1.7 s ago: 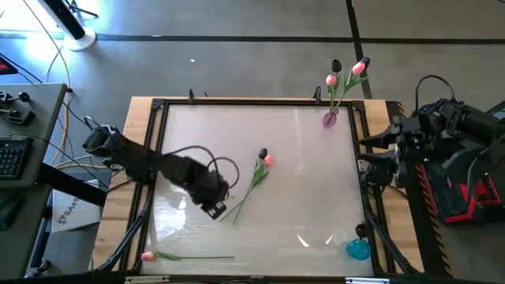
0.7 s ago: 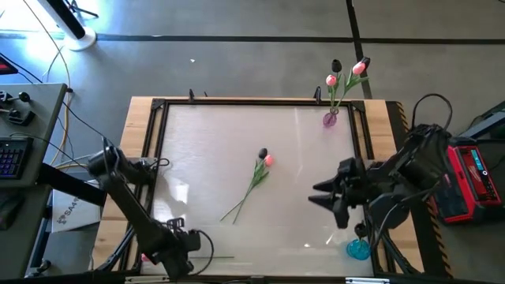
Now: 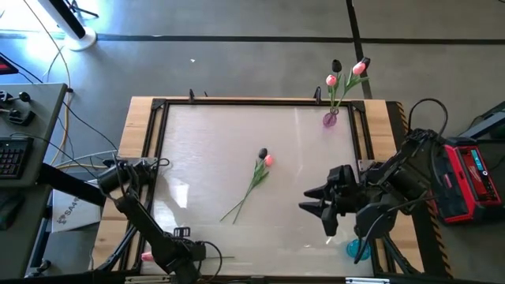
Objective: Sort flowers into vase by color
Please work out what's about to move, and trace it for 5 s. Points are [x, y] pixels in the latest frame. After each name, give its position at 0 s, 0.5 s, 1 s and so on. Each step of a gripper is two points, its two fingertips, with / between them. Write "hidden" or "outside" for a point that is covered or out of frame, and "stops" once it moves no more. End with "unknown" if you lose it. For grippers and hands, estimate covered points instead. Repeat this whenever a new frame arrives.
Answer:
pink tulip with long stem: [181, 256] [199, 221] [216, 185] [231, 153] [245, 137] [266, 143] [295, 148] [311, 150] [316, 150] [316, 147] [316, 144]
robot's left gripper: [185, 254]/[184, 258] [178, 230]/[178, 230] [214, 189]/[214, 189] [243, 147]/[243, 147] [249, 138]/[249, 138] [269, 145]/[269, 145] [301, 151]/[301, 151] [315, 157]/[315, 157] [319, 157]/[319, 157] stops
robot's right gripper: [301, 204]/[306, 195] [307, 199]/[313, 190] [310, 202]/[318, 194] [306, 196]/[313, 188] [308, 195]/[313, 184] [308, 171]/[315, 162] [317, 174]/[322, 166] [323, 174]/[325, 166] [316, 173]/[318, 166] [314, 172]/[314, 168] [314, 164]/[314, 164]

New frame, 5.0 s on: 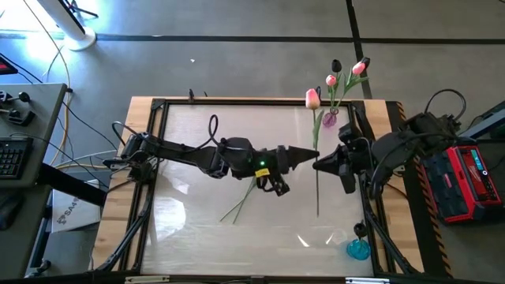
pink tulip with long stem: [316, 144] [324, 138] [331, 133] [338, 128] [336, 130] [330, 135] [321, 143] [326, 150] [339, 158] [354, 162] [366, 175]
robot's left gripper: [319, 156]/[319, 156] [312, 139]/[314, 145] [320, 152]/[321, 160] [329, 160]/[328, 167] [329, 167]/[329, 167] [330, 158]/[329, 166] [329, 166]/[329, 167] [327, 177]/[327, 177] [326, 180]/[326, 180] [321, 176]/[321, 182] [315, 175]/[316, 182]
robot's right gripper: [314, 164]/[314, 164] [325, 144]/[325, 144] [340, 134]/[340, 134] [332, 146]/[332, 146] [330, 149]/[330, 149] [326, 156]/[326, 156] [322, 154]/[322, 154] [316, 167]/[319, 158] [318, 167]/[318, 167] [334, 169]/[334, 169] [355, 195]/[355, 195]

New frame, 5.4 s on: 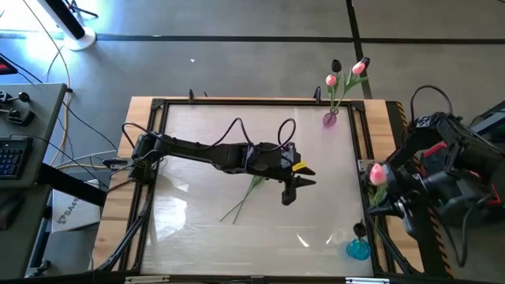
pink tulip with long stem: [376, 189] [374, 218] [368, 241] [372, 252] [380, 260] [389, 246] [398, 217] [402, 217] [403, 225] [399, 233] [391, 234]
robot's left gripper: [315, 174]/[316, 181] [315, 174]/[316, 181] [315, 177]/[316, 184] [312, 183]/[312, 190] [308, 196]/[308, 204] [307, 195]/[308, 203] [313, 171]/[316, 177] [313, 164]/[317, 170] [314, 169]/[318, 175] [314, 170]/[318, 175] [314, 173]/[318, 179]
robot's right gripper: [369, 212]/[369, 212] [368, 231]/[368, 231] [360, 248]/[360, 248] [357, 262]/[357, 262] [365, 258]/[365, 258] [387, 244]/[387, 244] [388, 208]/[388, 208] [384, 229]/[384, 229] [389, 238]/[389, 238] [386, 244]/[386, 244] [376, 244]/[376, 244]

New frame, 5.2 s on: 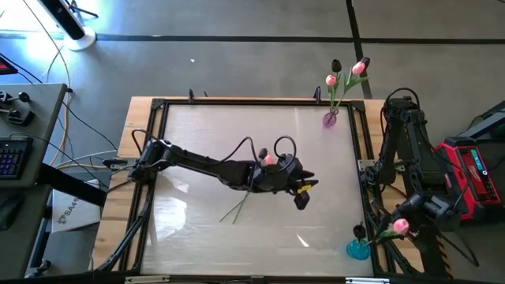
pink tulip with long stem: [387, 234] [379, 238] [370, 241] stops
black tulip: [252, 181] [252, 181] [252, 181] [252, 181] [252, 181] [252, 181] [251, 181] [256, 174] [262, 165] [283, 158] [314, 152]
robot's left gripper: [314, 176]/[318, 181] [317, 192]/[320, 200] [296, 185]/[304, 192] [259, 174]/[267, 178] [252, 178]/[258, 182] [245, 178]/[251, 182] [246, 179]/[252, 183] [247, 182]/[248, 182] [249, 175]/[249, 176] [302, 164]/[302, 164] [319, 158]/[319, 158]
robot's right gripper: [377, 244]/[375, 243] [389, 251]/[374, 238] [386, 229]/[376, 216] [388, 218]/[380, 208] [388, 216]/[379, 206] [386, 211]/[377, 202] [385, 211]/[377, 202] [385, 213]/[377, 204] [378, 202]/[371, 193] [363, 177]/[359, 169] [353, 171]/[351, 162]

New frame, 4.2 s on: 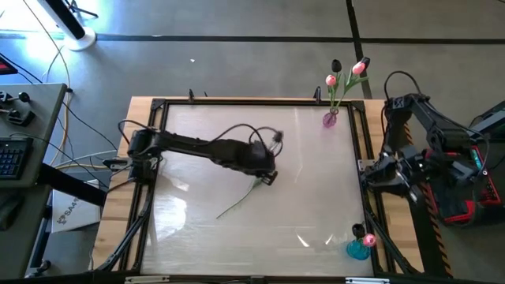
black tulip: [264, 162] [295, 156] [326, 150] [333, 161] [336, 166] [338, 166] [356, 167] [365, 199] [381, 215] [384, 224] [383, 233]
robot's left gripper: [261, 169]/[261, 169] [313, 157]/[313, 157] [327, 163]/[327, 163] [336, 174]/[336, 174] [335, 181]/[335, 181] [334, 178]/[334, 182] [329, 183]/[330, 189] [321, 187]/[323, 193] [320, 185]/[322, 191] stops
robot's right gripper: [371, 188]/[366, 179] [359, 176]/[356, 168] [347, 171]/[346, 162] [334, 172]/[334, 163] [332, 167]/[332, 167] [333, 167]/[333, 167] [352, 171]/[352, 171] [364, 205]/[364, 205] [372, 222]/[372, 222] [376, 232]/[376, 232] [377, 239]/[373, 234]

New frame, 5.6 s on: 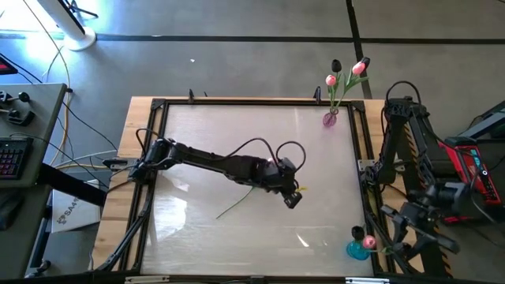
black tulip: [387, 250] [389, 252] [396, 256] stops
pink tulip with two leaves: [252, 185] [252, 185] [252, 185] [252, 185] [253, 186] [253, 186] [262, 186] [298, 181] [316, 164] [321, 150] [326, 149]
robot's left gripper: [294, 184]/[298, 188] [280, 188]/[285, 192] [277, 188]/[282, 192] [258, 188]/[263, 192] [249, 187]/[253, 191] [246, 189]/[249, 191] [256, 193]/[256, 193] [294, 193]/[294, 193] [310, 179]/[310, 179] [319, 159]/[319, 159] [326, 166]/[326, 166]
robot's right gripper: [408, 260]/[395, 252] [413, 263]/[398, 254] [434, 273]/[411, 262] [436, 267]/[410, 258] [425, 262]/[401, 252] [418, 257]/[395, 247] [440, 248]/[408, 239] [429, 237]/[400, 224] [379, 198]/[365, 181] [350, 183]/[344, 165] [328, 169]/[326, 153]

